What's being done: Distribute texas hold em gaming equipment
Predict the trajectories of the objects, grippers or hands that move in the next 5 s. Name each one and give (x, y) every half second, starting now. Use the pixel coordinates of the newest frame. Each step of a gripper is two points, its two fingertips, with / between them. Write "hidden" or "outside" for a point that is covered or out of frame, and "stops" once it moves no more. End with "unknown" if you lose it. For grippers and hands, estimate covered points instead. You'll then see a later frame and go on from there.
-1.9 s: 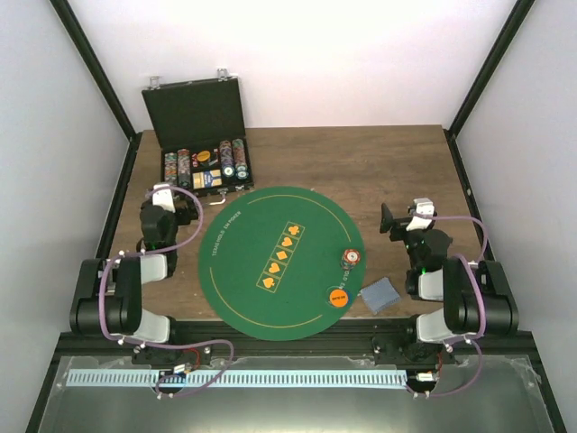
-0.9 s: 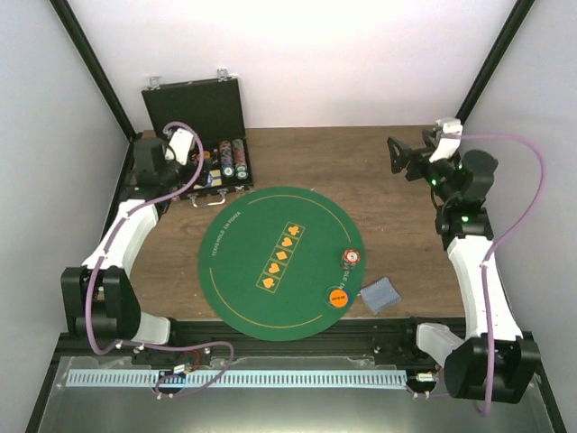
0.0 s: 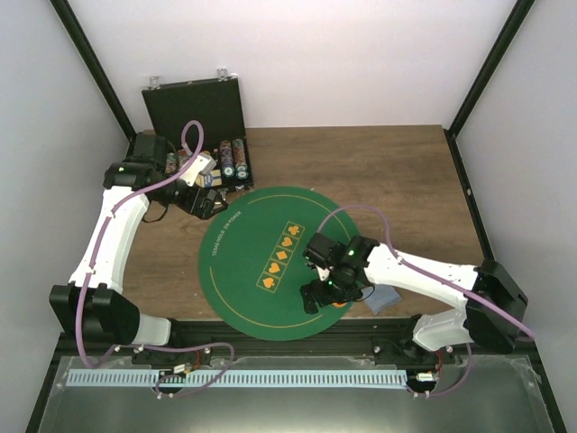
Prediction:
orange big blind button: (338, 298) (338, 298) (338, 298) (338, 298) (310, 296) (311, 299) (319, 307) stops
robot's left gripper: (203, 193)/(226, 207) (203, 194)/(227, 208) (203, 195)/(227, 209) (203, 195)/(227, 209) (204, 196)/(227, 210) (204, 197)/(227, 211) (239, 219)/(255, 241) (267, 246)/(275, 271) (286, 262)/(289, 292) (292, 268)/(292, 292) (289, 270)/(289, 288)
robot's right gripper: (306, 310)/(338, 300) (314, 308)/(347, 297) (321, 303)/(353, 293) (325, 306)/(348, 298) (302, 302)/(317, 294) (293, 298)/(307, 291) (309, 315)/(334, 305) (295, 288)/(323, 278) (325, 243)/(357, 237) (330, 242)/(364, 234) (330, 241)/(363, 234)

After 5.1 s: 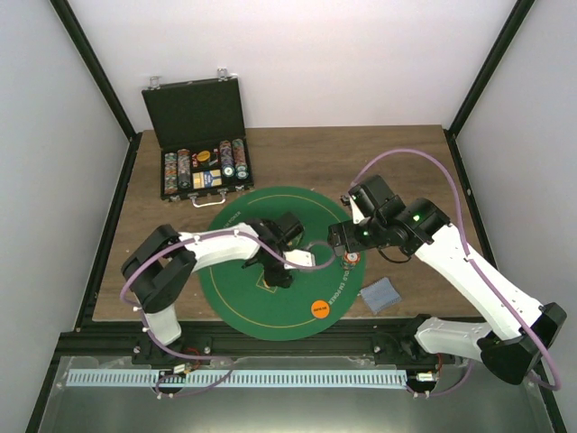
robot's left gripper: (286, 267)/(287, 285) (229, 226)/(240, 240) (221, 227)/(233, 239) (221, 218)/(238, 234) (220, 216)/(238, 233) stops
robot's right gripper: (329, 241)/(363, 233) (326, 238)/(359, 230) (326, 237)/(359, 229) (337, 230)/(371, 225) (332, 247)/(365, 243) (350, 231)/(386, 234) (337, 226)/(371, 227) (299, 290)/(327, 280) (304, 309)/(329, 300) (310, 313)/(329, 306) (317, 313)/(333, 307)

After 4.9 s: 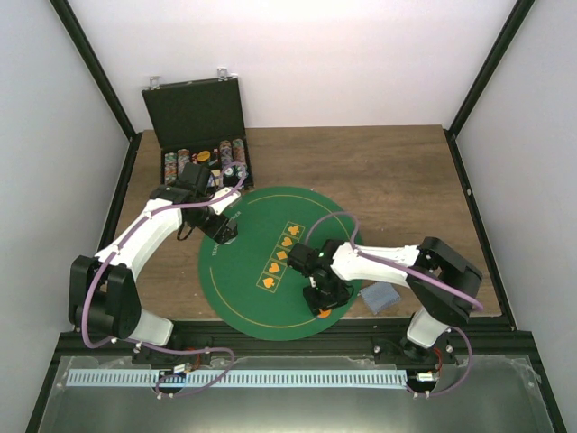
orange big blind button: (322, 309) (279, 318) (238, 327) stops
blue small blind button: (321, 309) (320, 309) (320, 309) (320, 309) (320, 309) (320, 309) (321, 309) (321, 309) (313, 299) (308, 267) (316, 224)
robot's left gripper: (217, 218)/(236, 235) (217, 218)/(236, 235) (214, 217)/(234, 234) (209, 221)/(229, 236) (223, 253)/(234, 273) (225, 279)/(231, 303) (223, 275)/(231, 299) (207, 246)/(224, 262) (205, 238)/(224, 251) stops
robot's right gripper: (315, 314)/(331, 308) (319, 312)/(335, 306) (310, 301)/(321, 297) (288, 299)/(301, 293) (295, 303)/(314, 295) (306, 314)/(331, 304) (314, 314)/(331, 306) (314, 313)/(330, 306) (304, 305)/(319, 296) (300, 274)/(314, 267) (310, 228)/(324, 222)

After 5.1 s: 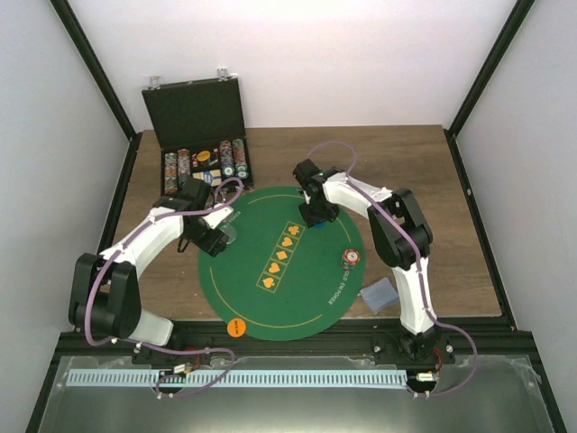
orange big blind button: (236, 327) (236, 327) (236, 327) (236, 327) (236, 327) (236, 327) hidden hidden hidden (288, 323) (288, 323)
blue small blind button: (317, 220) (320, 203) (318, 203) (318, 203) (318, 203) (318, 203) (318, 203) (318, 203) (318, 203) (318, 203) hidden
robot's left gripper: (206, 235)/(224, 248) (205, 235)/(224, 248) (203, 233)/(222, 246) (170, 230)/(193, 235) (171, 230)/(194, 235) (172, 230)/(194, 235) (172, 230)/(195, 236) (172, 231)/(195, 237) (173, 232)/(195, 238) (173, 233)/(195, 239) (177, 222)/(199, 229)
robot's right gripper: (311, 223)/(325, 217) (314, 205)/(327, 200) (305, 206)/(326, 198) (227, 292)/(239, 269) (215, 330)/(220, 311) (225, 327)/(229, 310) (250, 325)/(255, 308) (268, 326)/(274, 310) (277, 327)/(286, 309) (255, 297)/(270, 278) (317, 239)/(352, 232)

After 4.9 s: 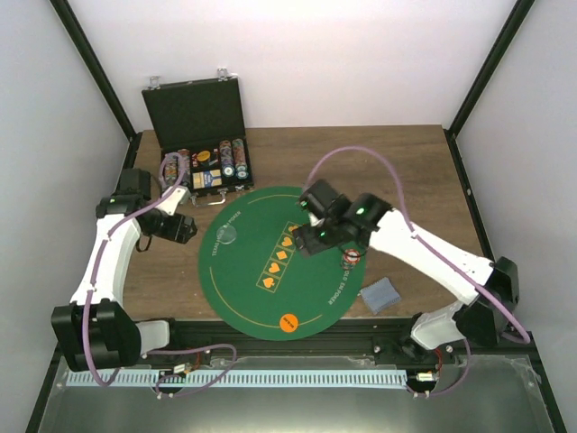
red poker chip stack: (351, 256) (351, 256) (351, 256) (351, 256) (349, 245) (342, 228) (335, 214) stops
robot's left gripper: (174, 225)/(196, 232) (185, 217)/(206, 224) (186, 212)/(207, 220) stops
robot's right gripper: (296, 245)/(326, 234) (331, 253)/(365, 251) (338, 260)/(362, 258) (343, 261)/(356, 259) (342, 251)/(356, 249) (330, 220)/(343, 217) (326, 218)/(338, 215) (326, 218)/(338, 214) (322, 218)/(338, 214) (310, 209)/(338, 202) (313, 183)/(344, 179)

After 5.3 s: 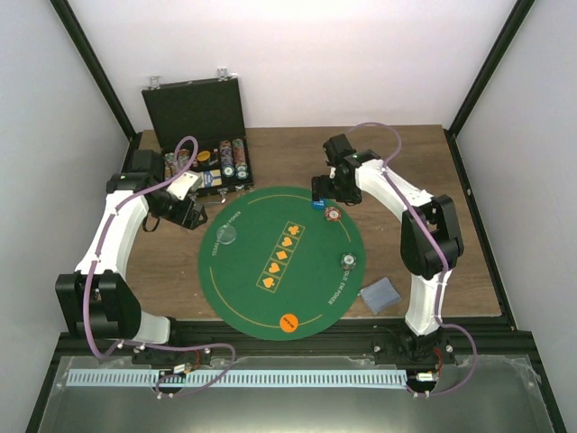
robot's right gripper: (315, 197)/(345, 199) (322, 213)/(348, 214) (322, 215)/(338, 216) (322, 212)/(336, 213) (317, 208)/(337, 208) (315, 212)/(348, 208) (332, 270)/(365, 264) (339, 270)/(359, 267) (342, 270)/(355, 267) (336, 274)/(350, 270) (314, 307)/(326, 300)

